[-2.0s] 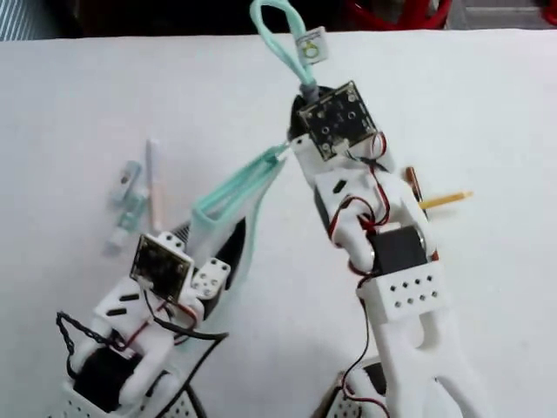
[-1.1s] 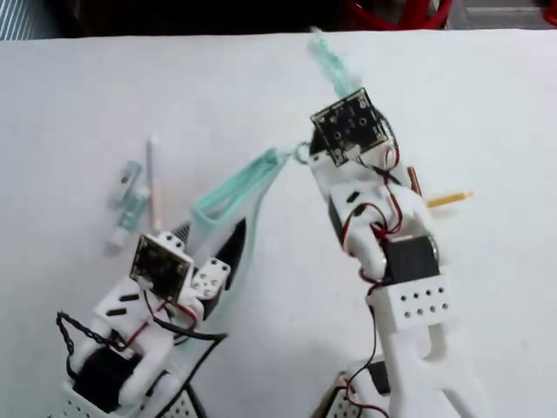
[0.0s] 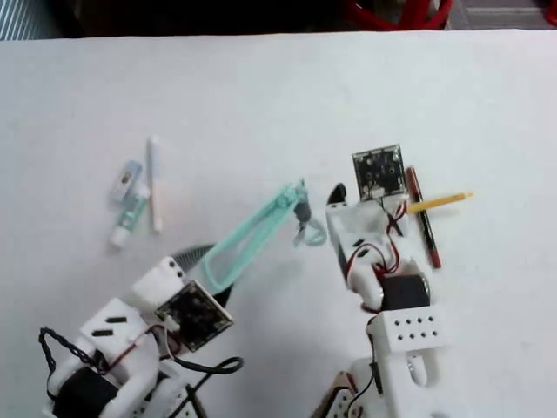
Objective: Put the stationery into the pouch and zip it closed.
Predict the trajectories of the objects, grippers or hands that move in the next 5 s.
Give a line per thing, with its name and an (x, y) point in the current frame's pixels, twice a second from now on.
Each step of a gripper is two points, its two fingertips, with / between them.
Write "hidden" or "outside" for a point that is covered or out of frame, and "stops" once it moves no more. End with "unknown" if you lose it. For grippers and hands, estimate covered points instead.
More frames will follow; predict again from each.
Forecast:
mint mesh zipper pouch: (240, 253) (235, 259) (212, 238) (228, 206) (221, 181) (218, 189) (227, 180) (246, 176) (251, 180) (248, 188) (241, 190)
left gripper: (219, 244)/(238, 264) (214, 247)/(245, 282) (189, 234)/(212, 255) (204, 203)/(230, 226) (191, 188)/(228, 185) (186, 204)/(228, 203) (188, 191)/(236, 195) (208, 181)/(257, 179) (217, 187)/(267, 186) (215, 201)/(267, 205) (207, 206)/(257, 215)
right gripper: (341, 183)/(399, 175) (298, 207)/(352, 190) (296, 203)/(352, 188) (322, 193)/(379, 182) (348, 184)/(407, 182) (351, 184)/(410, 183) (351, 185)/(410, 183) (358, 185)/(416, 183) (362, 185)/(420, 183) (365, 184)/(423, 183) (382, 182)/(443, 183)

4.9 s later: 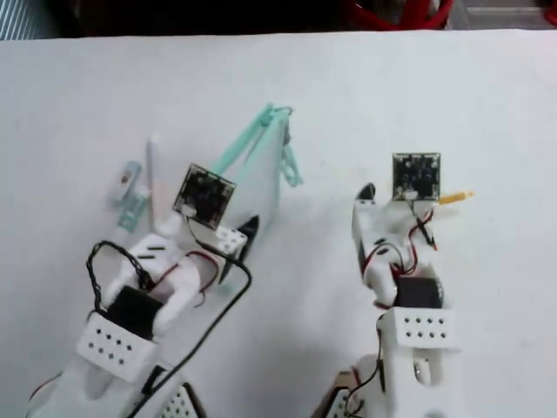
left gripper: (208, 206)/(259, 215) (204, 202)/(252, 212) (204, 200)/(252, 209) (205, 198)/(254, 205) stops
right gripper: (371, 183)/(431, 183) (426, 178)/(494, 185) (421, 191)/(477, 185) (424, 203)/(473, 191) (430, 202)/(475, 203) (435, 194)/(464, 212) (437, 191)/(462, 212) (431, 188)/(460, 208) (428, 189)/(456, 207) (430, 192)/(451, 206) (433, 192)/(445, 199)

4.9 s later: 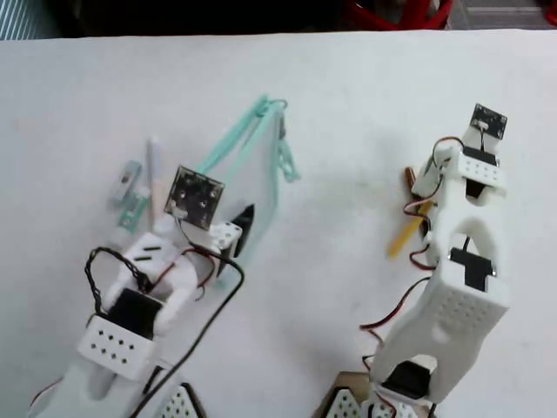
mint mesh zipper pouch: (238, 185) (238, 185) (241, 185) (243, 185) (243, 185) (242, 187) (239, 194) (241, 203) stops
yellow pen: (423, 212) (422, 212) (423, 215) (423, 218) (428, 213) (440, 173) (391, 105) (287, 98) (245, 126) (242, 155) hidden
left gripper: (205, 198)/(254, 204) (205, 197)/(255, 201) (206, 197)/(256, 202) (207, 198)/(257, 203) (207, 198)/(257, 203) (207, 199)/(256, 205) (204, 205)/(254, 213) (210, 211)/(259, 218) (213, 212)/(260, 220) stops
right gripper: (433, 192)/(445, 199) (433, 192)/(445, 199) (436, 196)/(447, 205) (440, 199)/(449, 209) (445, 189)/(454, 197) (454, 141)/(466, 148) (396, 60)/(414, 62) (276, 53)/(298, 50) (229, 86)/(251, 81) (227, 127)/(249, 121) (232, 169)/(282, 142)

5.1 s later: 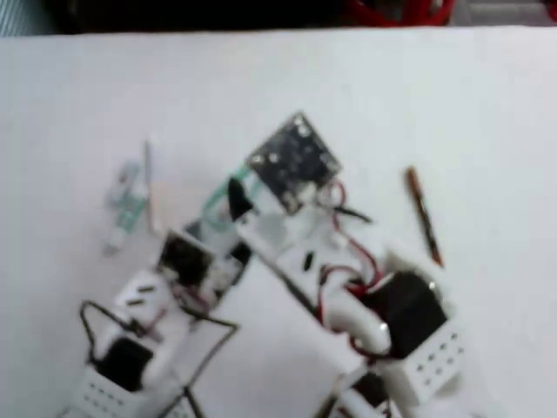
red and black pen: (422, 217) (422, 217) (422, 217) (422, 217) (416, 215) (417, 210) (357, 175) (297, 140) (237, 104) hidden hidden
right gripper: (233, 178)/(290, 145) (308, 180)/(358, 159) (383, 182)/(427, 174) (408, 187)/(437, 187) (408, 188)/(421, 188) (413, 178)/(424, 178) (348, 140)/(361, 138) (283, 103)/(299, 99) (218, 66)/(237, 59) (246, 83)/(283, 73) (274, 100)/(330, 87)

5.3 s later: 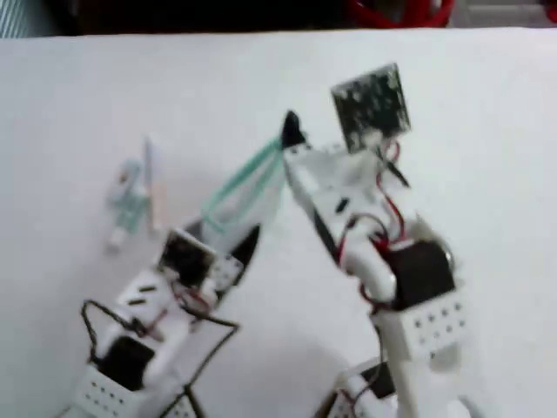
mint mesh zipper pouch: (242, 205) (242, 205) (242, 205) (238, 210) (235, 212) (232, 213) (232, 213) (235, 213) stops
left gripper: (218, 212)/(260, 224) (218, 212)/(260, 224) (218, 212)/(260, 224) (210, 217)/(259, 227) (179, 210)/(245, 239) (33, 226)/(144, 228) (4, 150)/(113, 145) (63, 157)/(148, 154) (121, 164)/(182, 164) (142, 165)/(178, 166) (144, 161)/(160, 161)
right gripper: (291, 111)/(358, 95) (277, 126)/(333, 121) (281, 149)/(309, 143) (272, 158)/(284, 152) (264, 159)/(274, 153) (264, 159)/(274, 153) (264, 159)/(274, 153) (268, 156)/(278, 150) (272, 153)/(282, 147) stops

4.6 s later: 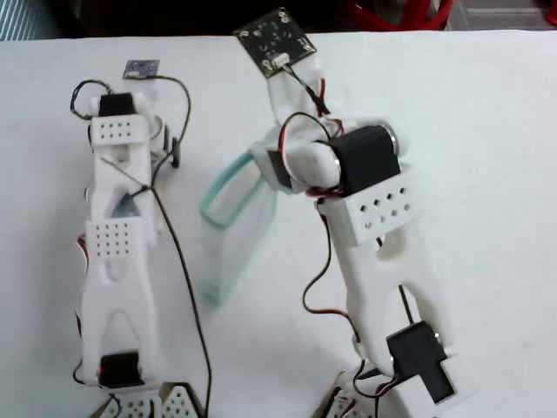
mint mesh zipper pouch: (238, 212) (238, 212) (238, 212) (239, 213) (236, 217) (233, 219) (233, 219) (242, 219) (250, 218) (240, 221) (237, 227)
pastel blue and pink pen: (155, 185) (149, 184) (136, 130) (127, 126) (116, 172) (164, 175) (213, 122) (195, 125) (175, 136) stops
left gripper: (144, 165)/(176, 166) (144, 159)/(157, 159) (122, 86)/(142, 84) (106, 86)/(131, 86) (93, 150)/(121, 152) (143, 161)/(169, 165) (196, 143)/(205, 145) (143, 140)/(149, 141) (101, 127)/(108, 127) (127, 120)/(160, 115) (137, 133)/(184, 111)
right gripper: (272, 154)/(283, 148) (272, 154)/(283, 148) (272, 154)/(283, 148) (274, 155)/(284, 149) (267, 163)/(277, 157) (261, 169)/(272, 163) (261, 169)/(272, 163) (277, 165)/(287, 159) (292, 162)/(302, 156) (271, 172)/(282, 166) (260, 181)/(271, 175)

